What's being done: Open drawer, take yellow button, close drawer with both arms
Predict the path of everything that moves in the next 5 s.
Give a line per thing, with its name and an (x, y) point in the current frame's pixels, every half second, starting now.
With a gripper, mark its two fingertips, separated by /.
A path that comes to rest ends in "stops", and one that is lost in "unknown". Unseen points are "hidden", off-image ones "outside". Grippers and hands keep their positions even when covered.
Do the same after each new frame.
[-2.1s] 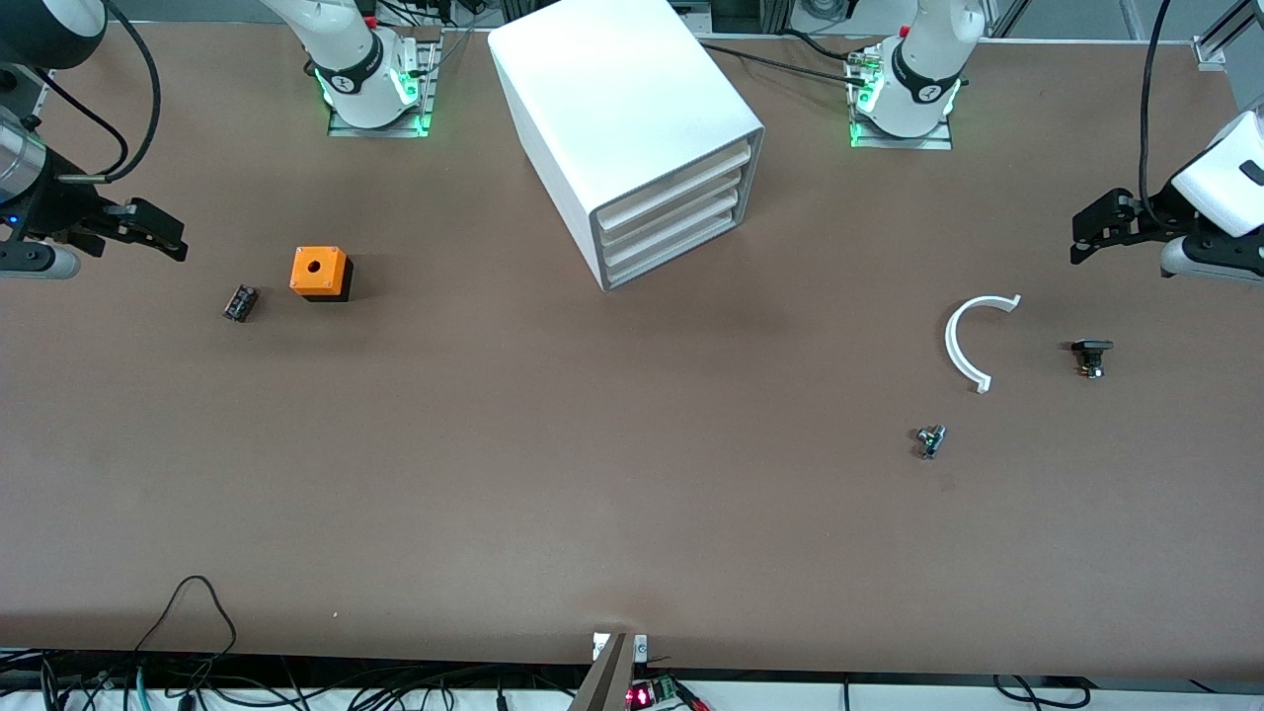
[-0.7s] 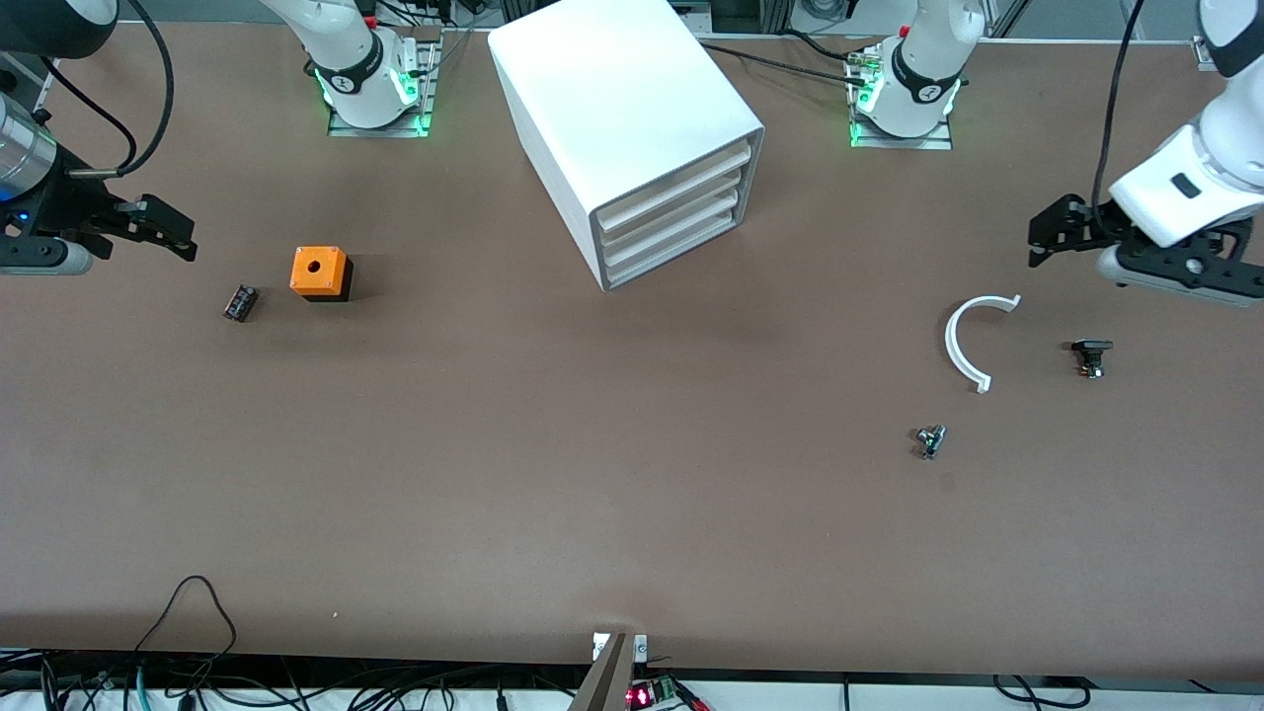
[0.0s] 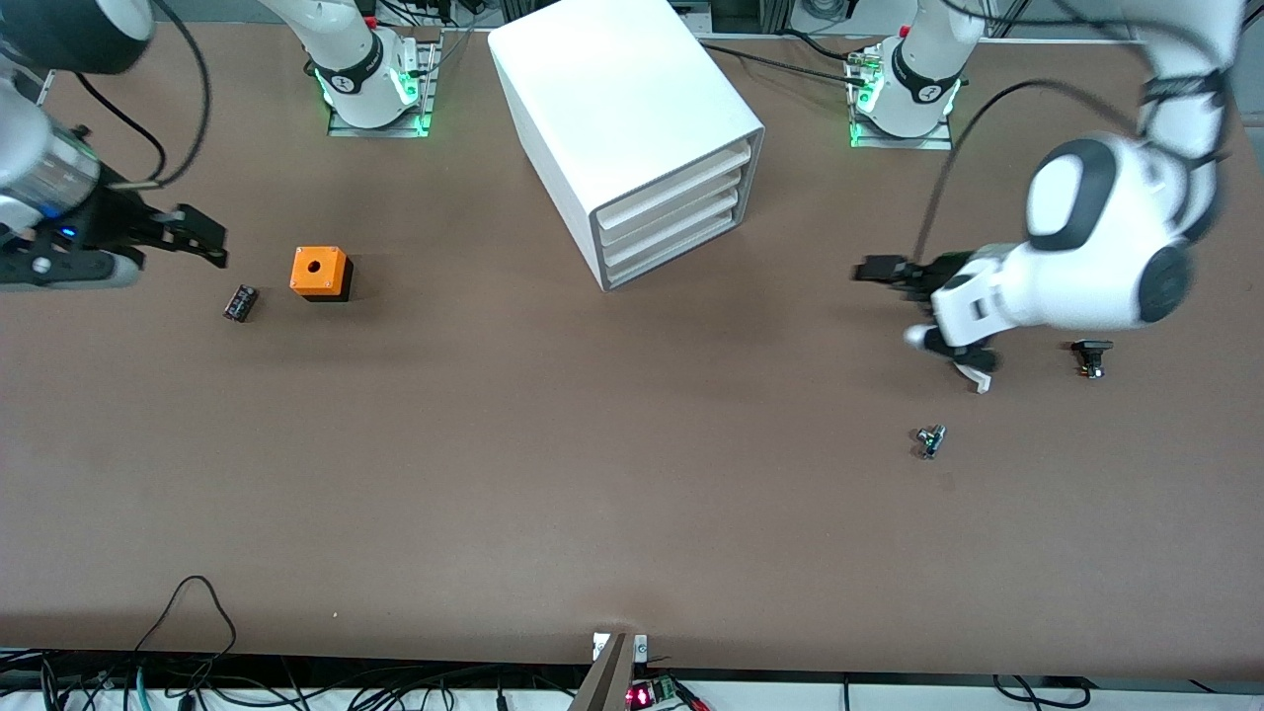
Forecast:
white drawer: (642, 119) (642, 119) (642, 119) (646, 124) (689, 208) (707, 235) stops
yellow button with black body: hidden hidden hidden hidden (703, 261) (717, 280) stops
robot's left gripper: (855, 273)/(901, 292) (725, 204)/(759, 219) (699, 166)/(732, 184) (702, 177)/(717, 185) (754, 270)/(763, 275) (793, 316)/(832, 331) (945, 326)/(1002, 348) (1062, 283)/(1141, 300) (1090, 278)/(1170, 291) stops
robot's right gripper: (144, 263)/(220, 262) (168, 269)/(242, 265) (167, 268)/(242, 265) (186, 270)/(256, 265) (227, 273)/(295, 263) (362, 296)/(425, 263) (558, 308)/(594, 249) (670, 310)/(685, 246) (711, 295)/(712, 235) (711, 310)/(709, 253) (718, 298)/(715, 259)

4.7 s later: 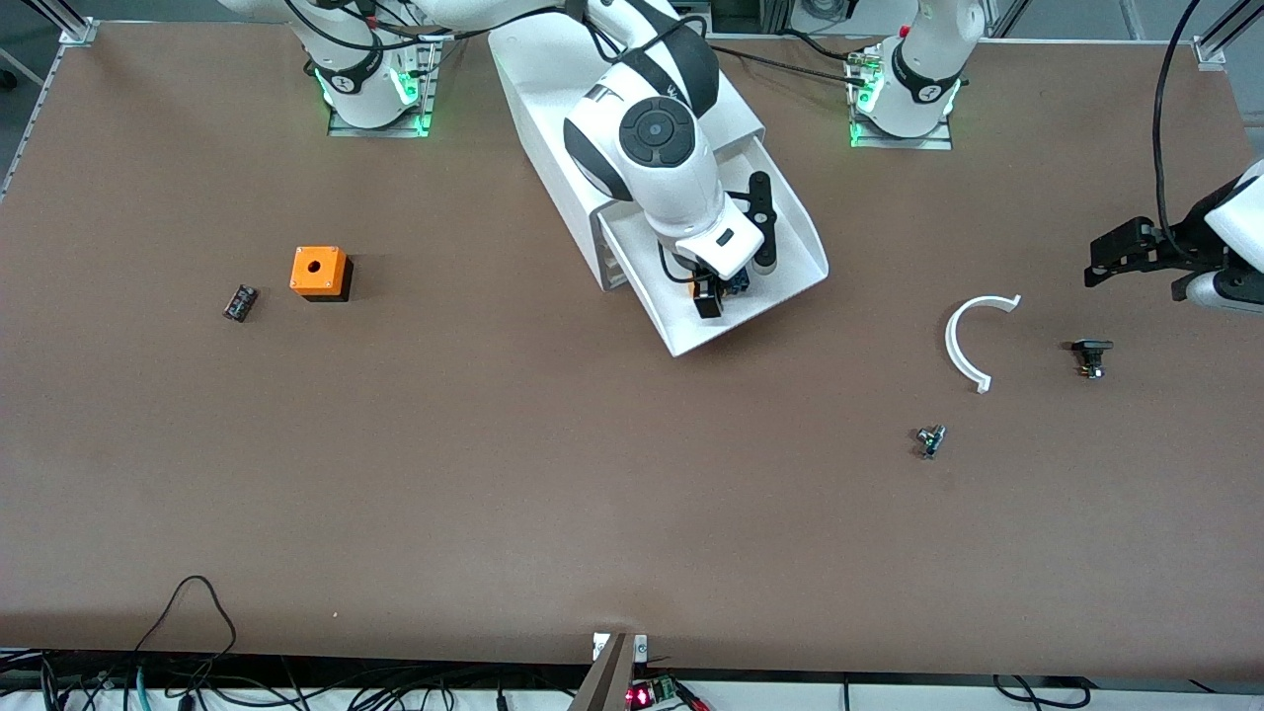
white drawer: (709, 237) (709, 237) (709, 237) (709, 237) (709, 237) (706, 233) (677, 182) (643, 122) stops
yellow button with black body: (719, 282) (721, 279) (723, 275) (669, 288) (557, 336) (437, 376) (346, 383) (314, 365) stops
robot's left gripper: (1089, 280)/(1169, 293) (1089, 281)/(1169, 294) (1088, 283)/(1168, 296) (1034, 314)/(1109, 318) (872, 356)/(930, 347) (789, 353)/(838, 338) (716, 277)/(769, 272) (678, 215)/(732, 219) (737, 280)/(793, 276) (921, 310)/(990, 315) (1047, 263)/(1125, 273)
robot's right gripper: (714, 308)/(712, 254) (718, 295)/(715, 264) (722, 289)/(719, 264) (698, 286)/(697, 258) (545, 356)/(556, 327) (412, 404)/(435, 383) (316, 378)/(343, 368) (293, 371)/(319, 362) (277, 373)/(302, 365) (264, 369)/(314, 353) (241, 348)/(302, 334)

